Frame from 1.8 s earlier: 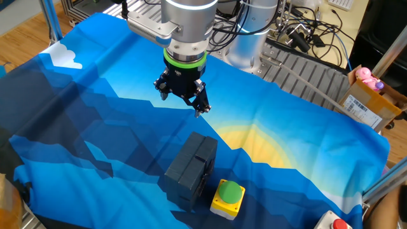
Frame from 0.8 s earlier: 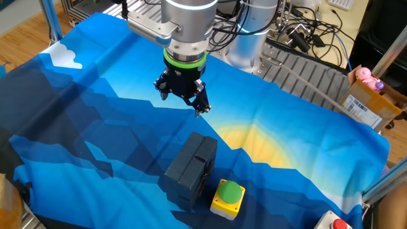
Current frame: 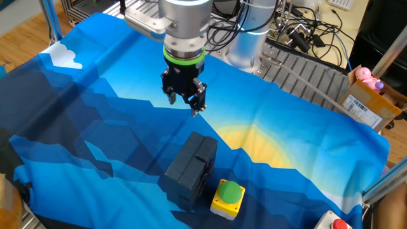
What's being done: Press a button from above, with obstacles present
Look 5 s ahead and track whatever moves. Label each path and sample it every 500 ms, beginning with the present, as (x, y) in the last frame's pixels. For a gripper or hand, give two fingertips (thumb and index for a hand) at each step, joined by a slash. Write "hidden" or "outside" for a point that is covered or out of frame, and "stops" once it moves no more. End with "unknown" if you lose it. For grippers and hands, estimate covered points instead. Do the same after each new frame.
gripper: (196, 114)/(170, 100) (189, 114)/(181, 108) (185, 115)/(185, 115) (184, 120)/(184, 120) (181, 125)/(181, 125) (182, 126)/(182, 126) (181, 126)/(181, 126) (182, 128)/(182, 128) (195, 130)/(195, 130) (218, 139)/(218, 139) (216, 150)/(216, 150)

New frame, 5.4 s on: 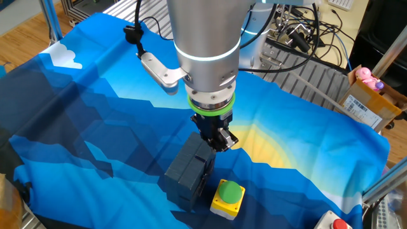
human hand: outside (354, 162)/(351, 158) (329, 173)/(330, 174) (326, 176)/(326, 175) stops
gripper: (216, 150)/(216, 150) (216, 150)/(216, 150) (216, 150)/(216, 150) (217, 150)/(217, 150) (235, 168)/(235, 168) (241, 179)/(241, 179) (238, 189)/(238, 189) (233, 191)/(233, 191) (232, 195)/(232, 195) (232, 196)/(232, 196) (233, 189)/(233, 189)

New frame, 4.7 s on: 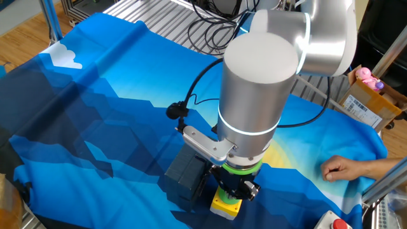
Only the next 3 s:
gripper: (232, 196)/(232, 196) (233, 187)/(233, 187) (233, 183)/(233, 183) (224, 169)/(224, 169) (195, 151)/(195, 151) (179, 138)/(179, 138) (173, 138)/(173, 138)

